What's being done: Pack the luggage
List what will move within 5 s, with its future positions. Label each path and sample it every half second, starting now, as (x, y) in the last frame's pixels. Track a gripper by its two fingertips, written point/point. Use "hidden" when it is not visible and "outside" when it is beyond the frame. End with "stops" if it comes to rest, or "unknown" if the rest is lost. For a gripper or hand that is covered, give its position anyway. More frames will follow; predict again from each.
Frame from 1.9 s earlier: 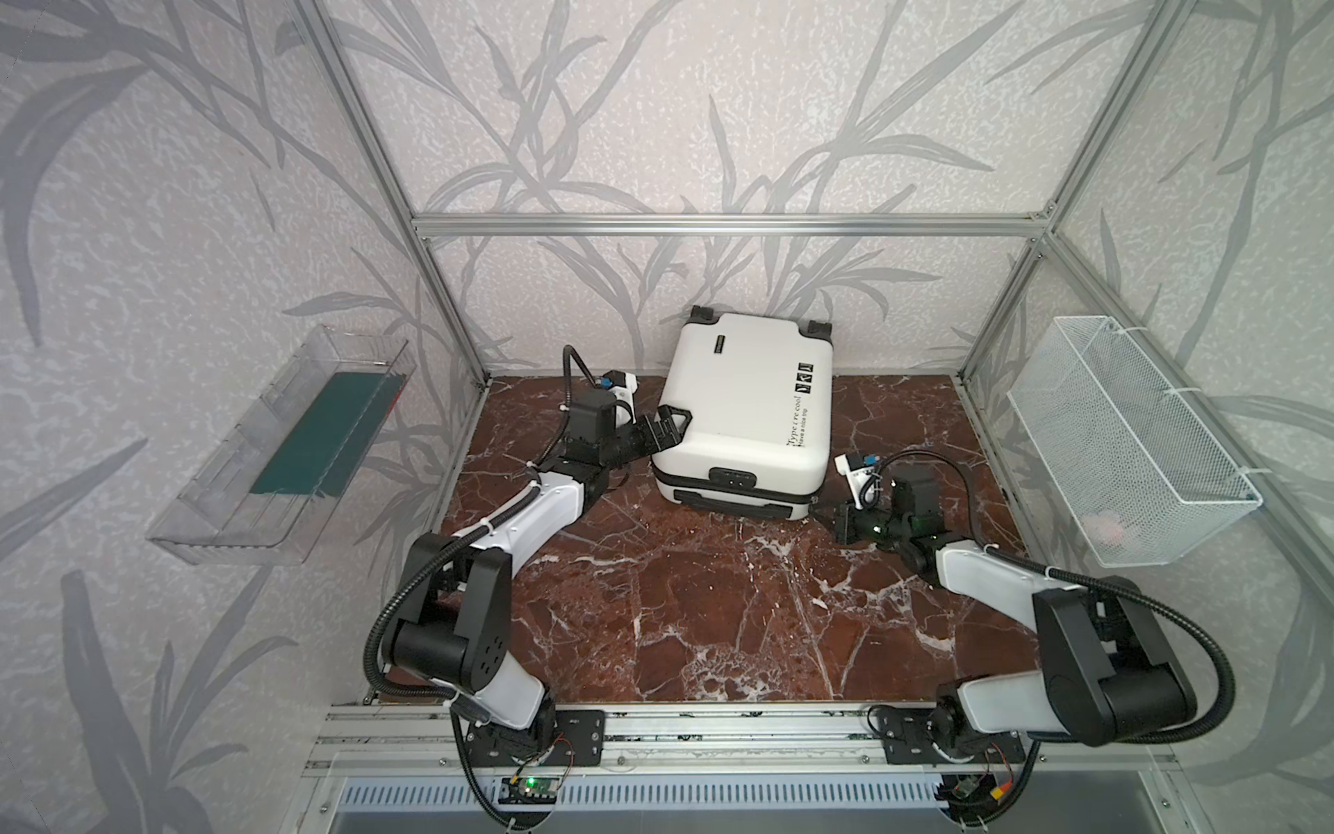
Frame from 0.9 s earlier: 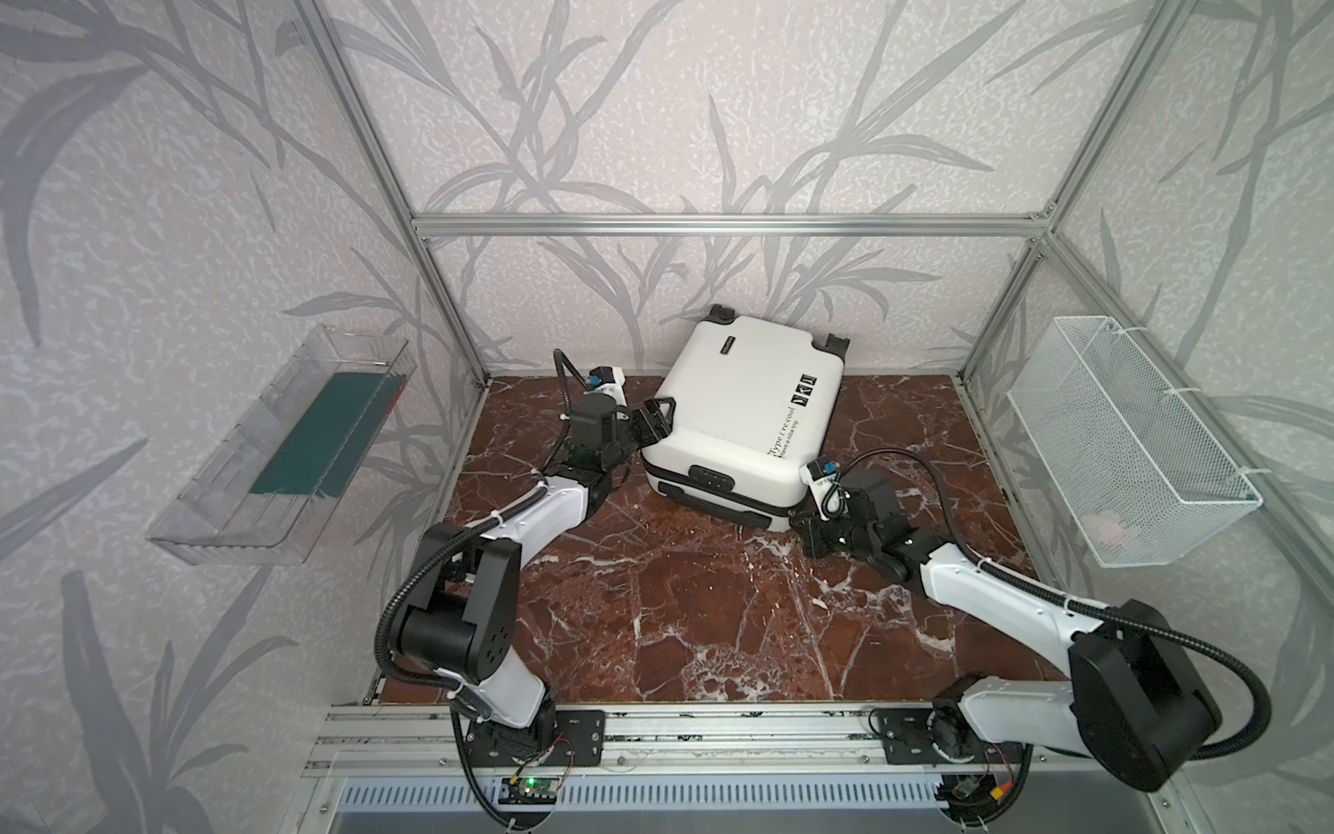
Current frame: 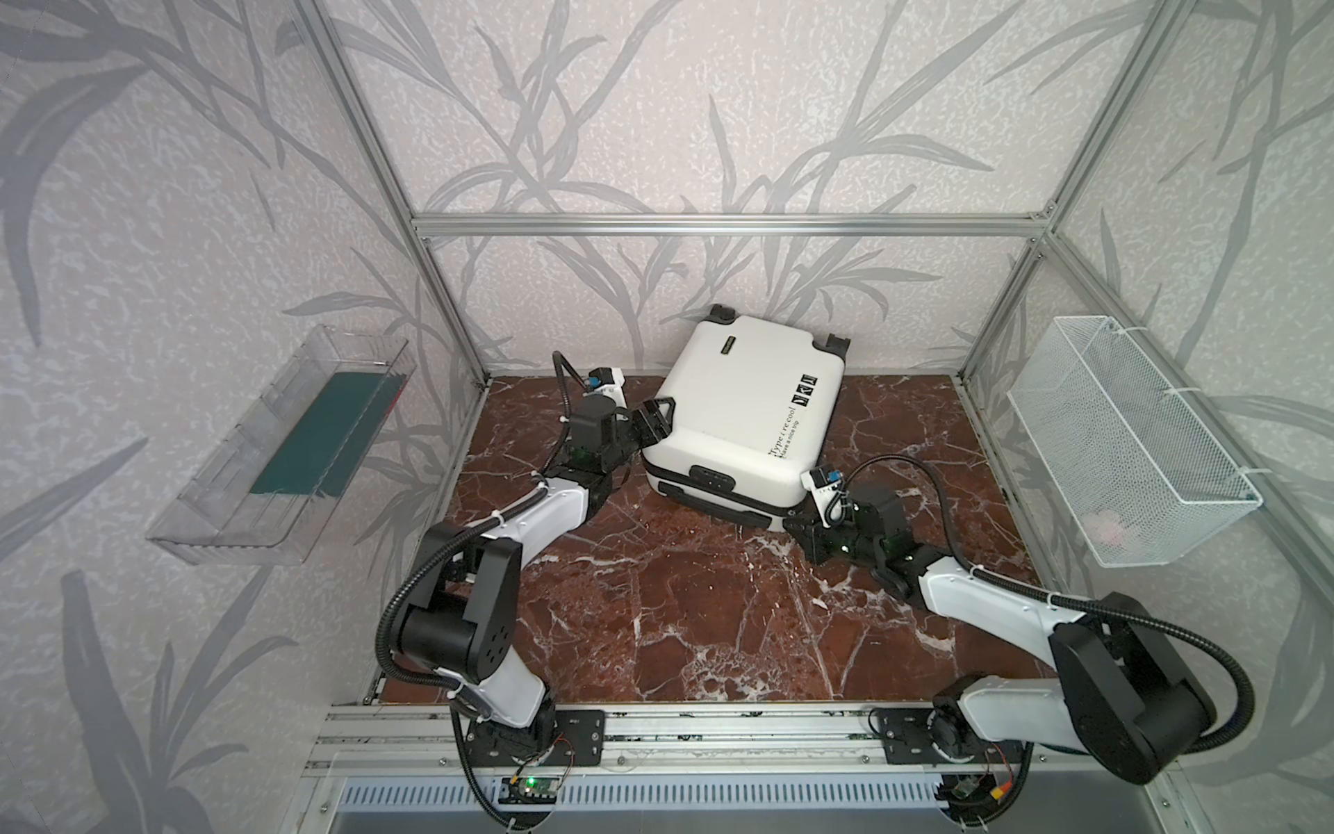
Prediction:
white hard-shell suitcase: (744, 419) (746, 418) (754, 417) (777, 417) (777, 417) (767, 416) (753, 415) stops
left gripper: (675, 400)/(661, 438) (679, 403)/(664, 439) (688, 408)/(673, 442) (707, 420)/(692, 451) (685, 419)/(674, 447) (674, 417)/(663, 446) (677, 412)/(664, 443) stops
right gripper: (784, 519)/(786, 528) (783, 530)/(787, 538) (793, 534)/(798, 543) (840, 511)/(843, 524) (845, 465)/(854, 489) (840, 447)/(849, 475) (822, 486)/(828, 508) (811, 520)/(818, 534) (810, 514)/(815, 528) stops

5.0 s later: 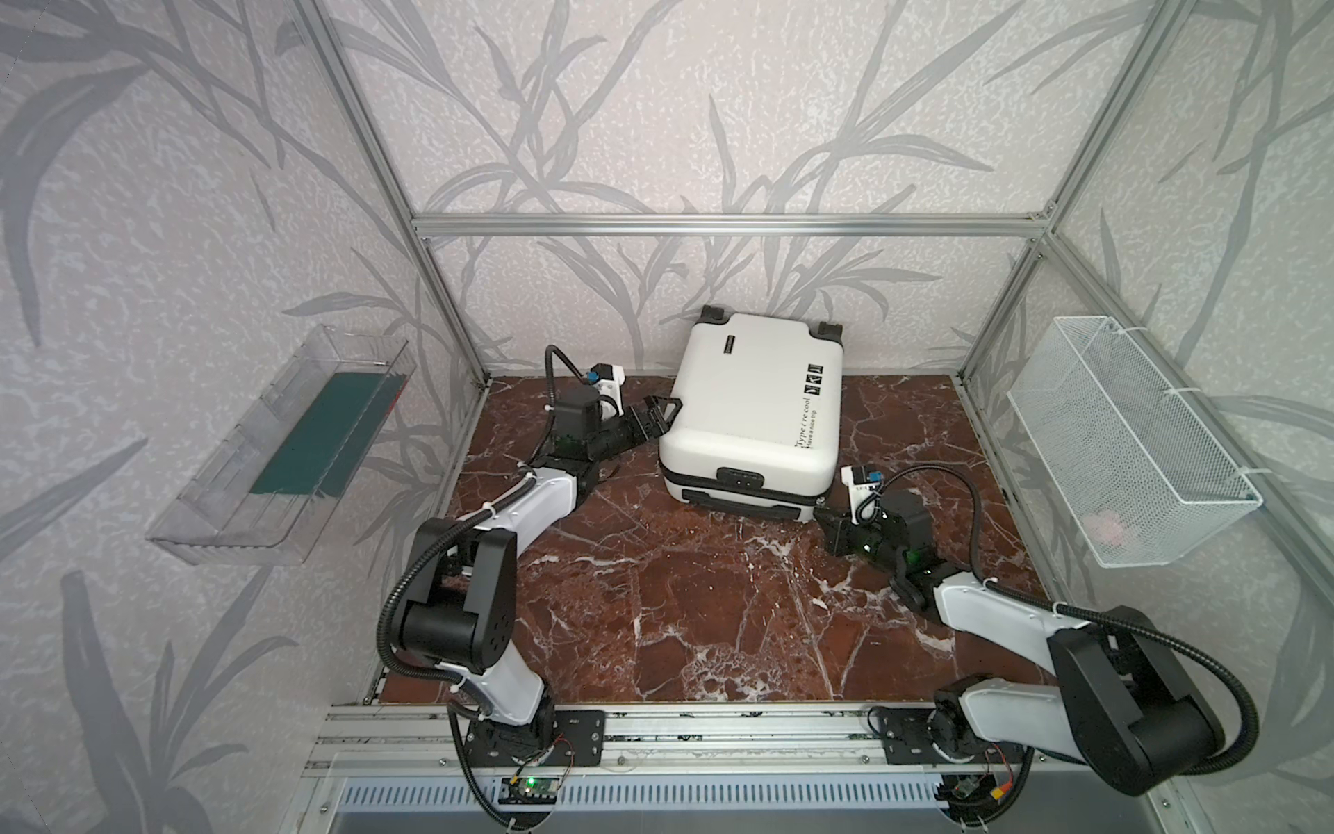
left gripper: (682, 402)/(665, 434) (691, 406)/(675, 437) (693, 405)/(676, 438) (695, 406)/(678, 438) (696, 407)/(680, 438) (696, 407)/(680, 438) (696, 407)/(680, 438) (698, 410)/(683, 442) (663, 469)/(660, 493) (680, 493)/(682, 512) (690, 491)/(689, 505)
right gripper: (815, 509)/(819, 519) (810, 517)/(814, 526) (806, 521)/(810, 529) (818, 533)/(821, 546) (813, 550)/(816, 565) (801, 535)/(805, 546) (796, 535)/(801, 544) (812, 530)/(816, 538) stops

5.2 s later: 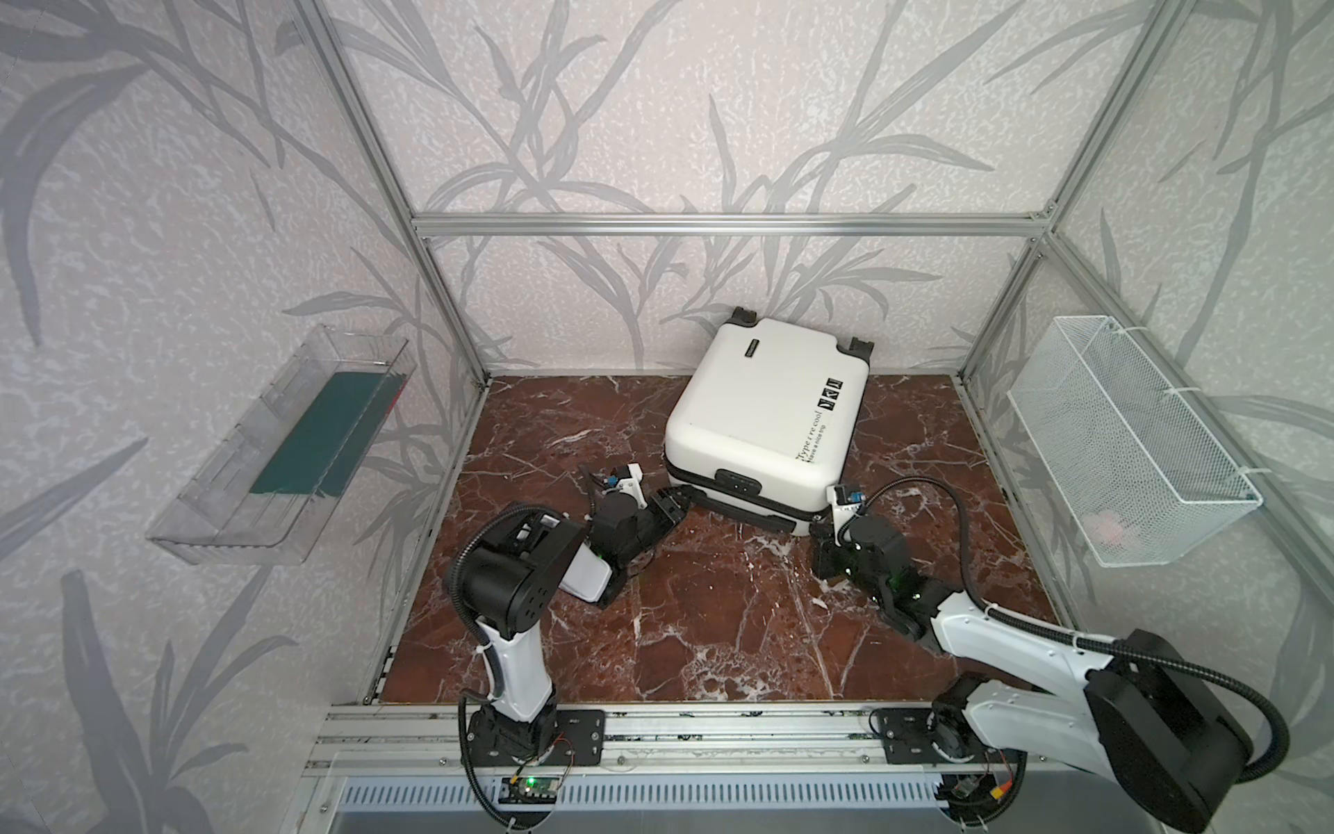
left gripper: (694, 490)/(692, 500) (692, 489)/(690, 500) (694, 486)/(692, 496) (682, 481)/(682, 491) (684, 482)/(684, 492) (698, 490)/(698, 500) (696, 488)/(696, 498) (694, 484)/(696, 496) (696, 480)/(696, 494) (696, 477)/(696, 496) (753, 535)/(753, 548)
right gripper: (815, 523)/(819, 532) (815, 523)/(819, 532) (813, 523)/(817, 532) (794, 529)/(798, 537) (796, 530)/(800, 538) (809, 538)/(813, 546) (792, 538)/(796, 546) (796, 561)/(803, 569) (803, 564)/(808, 576) (800, 563)/(805, 578) (823, 462)/(829, 491)

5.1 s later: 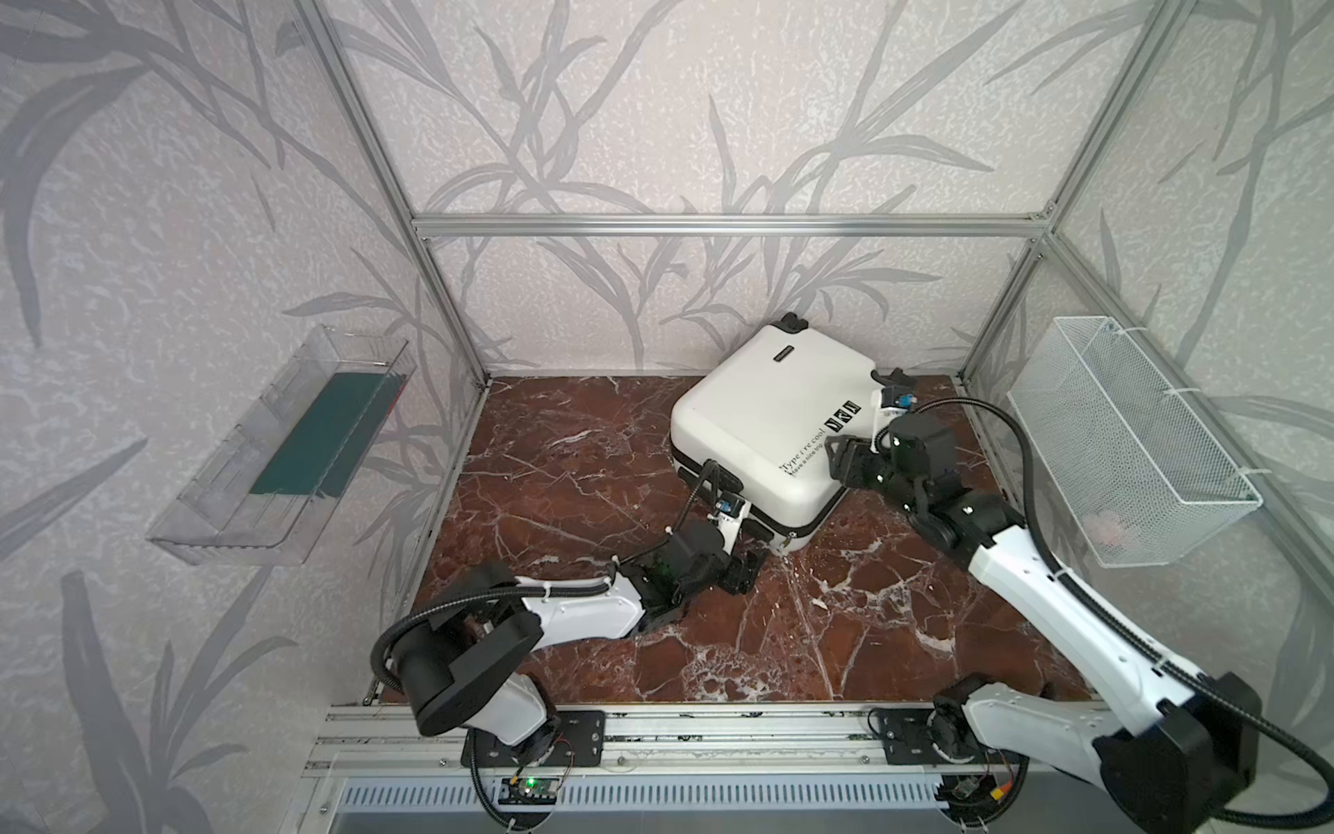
left gripper: (765, 546)/(765, 559) (784, 551)/(788, 561) (785, 544)/(790, 551) (787, 543)/(794, 549) (792, 543)/(798, 550) (796, 544)/(803, 550) (800, 538)/(806, 544) (793, 538)/(800, 544) (780, 536)/(788, 542) (780, 536)/(788, 542) (767, 533)/(775, 538)
right gripper: (827, 442)/(834, 473) (798, 426)/(808, 456) (790, 422)/(801, 452) (789, 420)/(799, 452) (787, 418)/(798, 451) (786, 417)/(796, 450) (783, 417)/(794, 450) (781, 414)/(792, 448) (775, 411)/(788, 445) (746, 412)/(761, 443) (722, 411)/(736, 442)

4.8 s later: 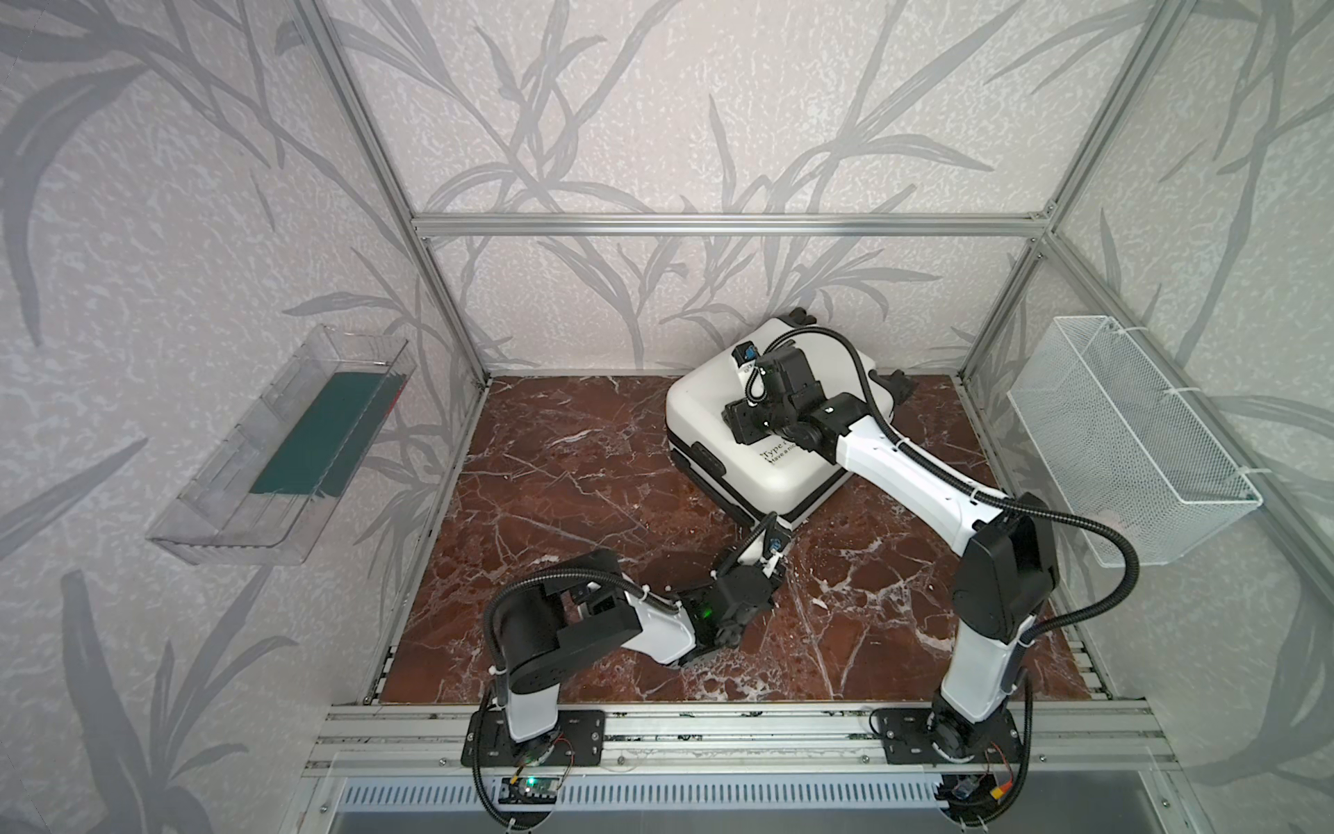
left gripper: (780, 536)/(788, 542) (748, 528)/(757, 532) (702, 469)/(717, 480) (676, 349)/(676, 383) (705, 343)/(697, 363) (717, 382)/(701, 399) (738, 429)/(718, 453) (733, 473)/(715, 504) (702, 517)/(690, 550) stops
right gripper: (723, 411)/(738, 442) (719, 411)/(734, 442) (757, 413)/(769, 442) (847, 435)/(858, 462) (881, 445)/(893, 470) (861, 428)/(877, 453) (850, 399)/(872, 424) (851, 391)/(873, 416) (853, 412)/(874, 439) (844, 423)/(867, 448) (843, 423)/(867, 448)

